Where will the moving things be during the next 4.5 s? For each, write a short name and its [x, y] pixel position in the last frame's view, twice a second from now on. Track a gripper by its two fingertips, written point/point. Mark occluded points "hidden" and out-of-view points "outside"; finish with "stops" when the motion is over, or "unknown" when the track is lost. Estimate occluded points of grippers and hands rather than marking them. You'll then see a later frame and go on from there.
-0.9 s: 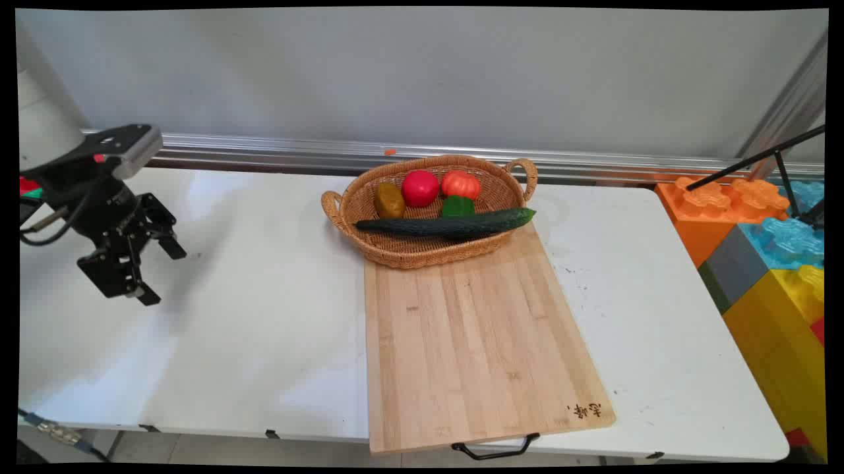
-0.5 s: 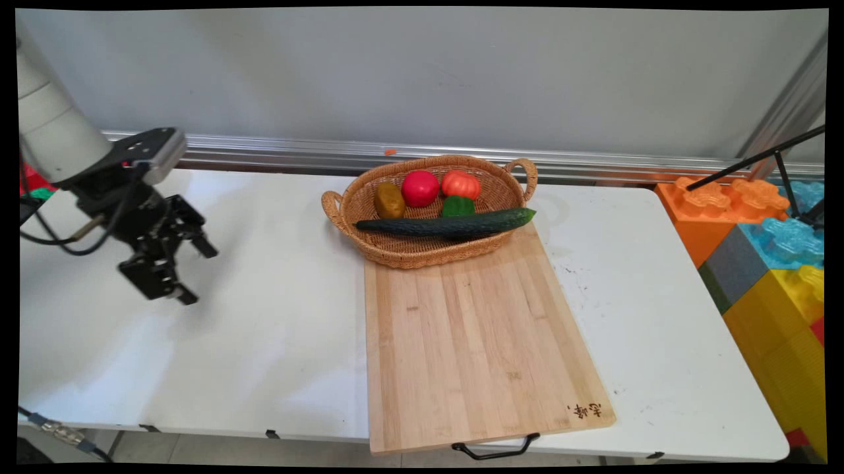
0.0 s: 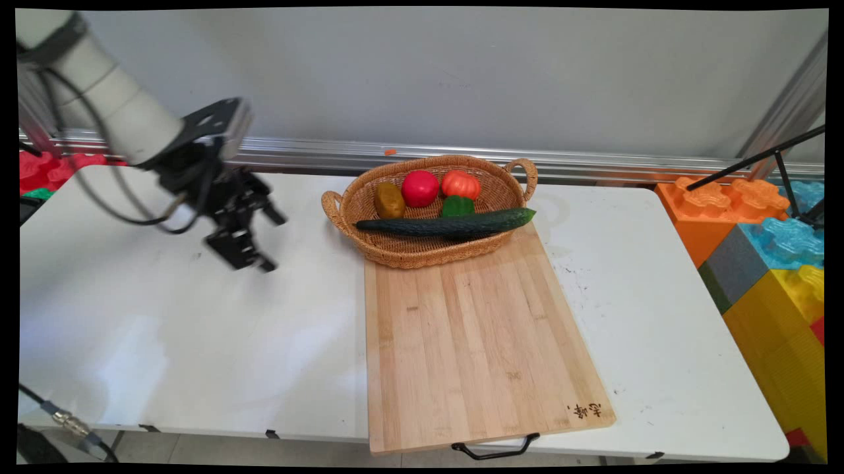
long green cucumber: [447, 225] [447, 225] [447, 225] [447, 225] [448, 224] [448, 211] [458, 188] [493, 190] [502, 248] [500, 315]
black robot gripper: [281, 221]/[270, 269] [354, 183]/[345, 227] [389, 186]/[384, 229] [413, 199]/[410, 241] [426, 211]/[425, 242] [430, 205]/[429, 226] [439, 187]/[438, 208] [470, 193]/[472, 215] [483, 252]/[489, 274] [481, 321]/[489, 343]

